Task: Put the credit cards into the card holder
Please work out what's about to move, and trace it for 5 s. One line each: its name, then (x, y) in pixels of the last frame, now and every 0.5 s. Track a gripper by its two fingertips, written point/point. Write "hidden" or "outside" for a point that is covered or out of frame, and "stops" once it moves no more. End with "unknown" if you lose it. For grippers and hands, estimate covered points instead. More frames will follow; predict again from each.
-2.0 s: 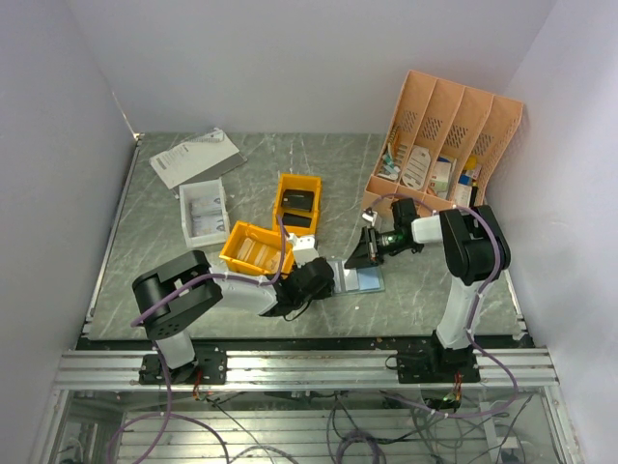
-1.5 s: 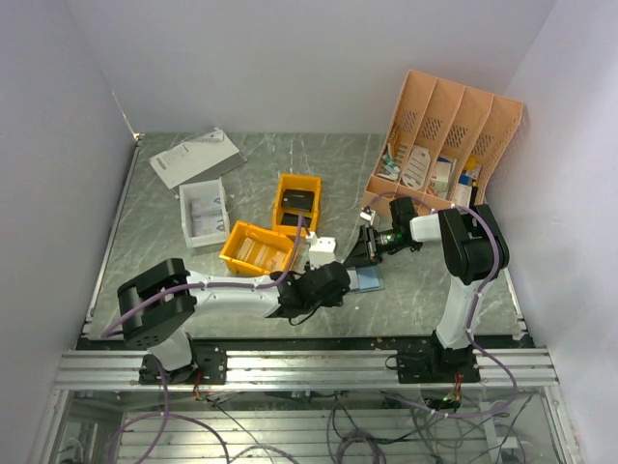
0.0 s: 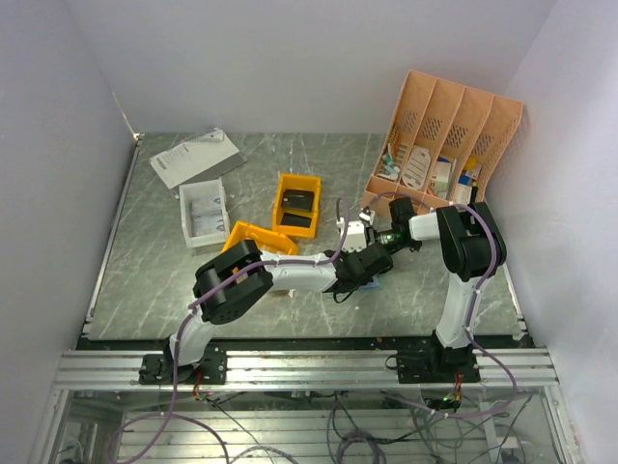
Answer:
robot's left gripper: (359, 272)/(360, 272) (354, 272)/(359, 271) (343, 270)/(349, 269) (337, 260)/(343, 260) (304, 254)/(304, 254) (306, 259)/(306, 259) (318, 272)/(318, 272) (320, 273)/(320, 273) (317, 281)/(317, 281) (308, 258)/(326, 260) (324, 265)/(344, 269)
robot's right gripper: (342, 265)/(344, 267) (342, 264)/(345, 267) (344, 261)/(348, 264) (350, 256)/(352, 257) (348, 261)/(349, 261) (346, 263)/(347, 263) (346, 263)/(346, 263) (344, 265)/(344, 265) (353, 237)/(354, 236) (362, 242)/(370, 232) (370, 259)/(377, 255)

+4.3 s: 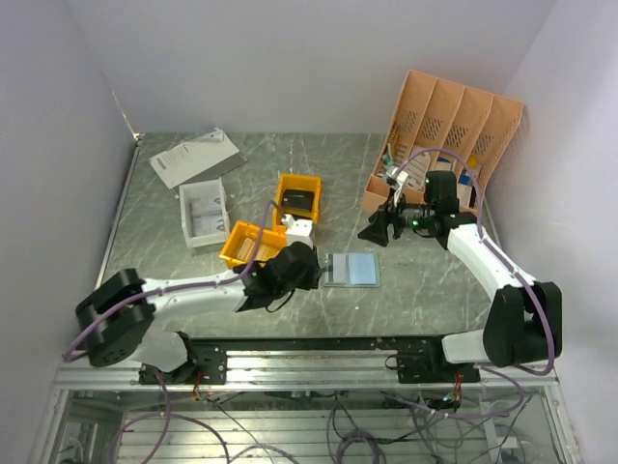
robot's left gripper: (317, 270)/(321, 271) (308, 264)/(331, 265) (323, 263)/(339, 266) (319, 265)/(330, 268) (323, 263)/(323, 263) (324, 252)/(324, 252) (350, 254)/(350, 254) (368, 257)/(368, 257) (356, 254)/(371, 255) (362, 237)/(379, 238) (332, 238)/(337, 238)
robot's right gripper: (358, 234)/(368, 220) (367, 249)/(377, 239) (373, 262)/(378, 259) (373, 259)/(379, 257) (371, 259)/(378, 256) (376, 255)/(384, 254) (377, 254)/(381, 254) (377, 259)/(378, 259) (375, 254)/(376, 254) (371, 251)/(371, 251) (348, 266)/(348, 265)

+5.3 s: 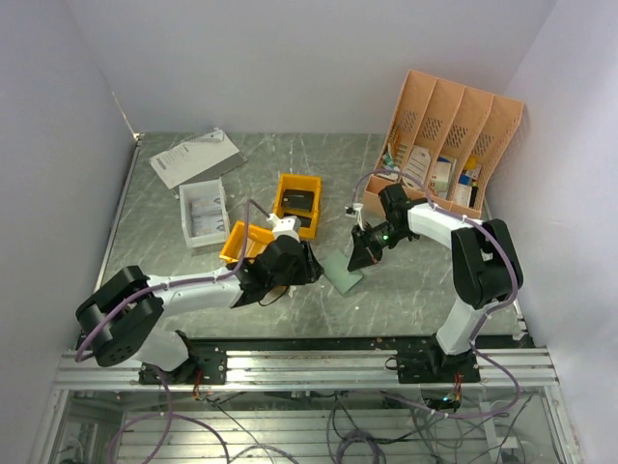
green card holder: (343, 274) (343, 274) (343, 274) (344, 272) (348, 265) hidden (337, 268) (343, 278) (343, 287) stops
robot's left gripper: (312, 269)/(323, 269) (321, 281)/(338, 277) (329, 283)/(343, 277) (336, 279)/(345, 275) (345, 268)/(345, 268) (345, 253)/(346, 254) (335, 271)/(335, 271) (337, 276)/(339, 290) (330, 276)/(346, 291) (321, 279)/(326, 280) (325, 289)/(325, 289)
robot's right gripper: (348, 269)/(348, 268) (352, 271)/(353, 271) (352, 271)/(353, 271) (353, 271)/(353, 271) (356, 268)/(357, 268) (389, 239)/(390, 238) (394, 237)/(395, 236) (394, 237)/(395, 236) (391, 233)/(394, 228) (349, 266)/(344, 242) (347, 276)/(344, 265)

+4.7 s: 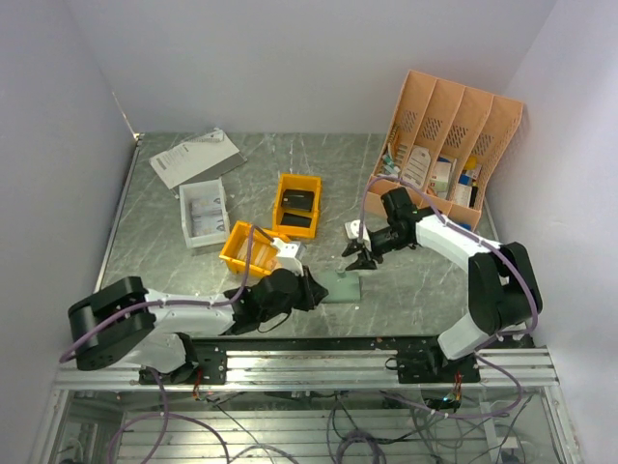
robot's right gripper: (345, 269)/(342, 257) (345, 274)/(343, 265) (342, 274)/(340, 268) (341, 273)/(341, 271) (342, 277)/(342, 276) (343, 282)/(342, 280) stops

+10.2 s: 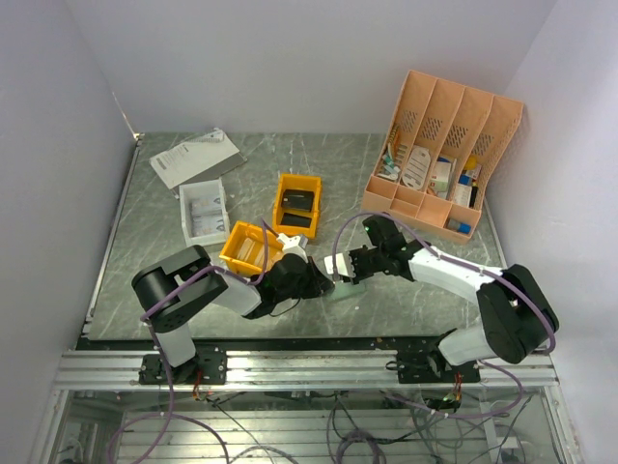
robot's right gripper: (341, 271)/(340, 265) (340, 270)/(339, 264) (340, 272)/(338, 267) (340, 273)/(339, 270) (342, 277)/(341, 275) (346, 277)/(345, 275) stops

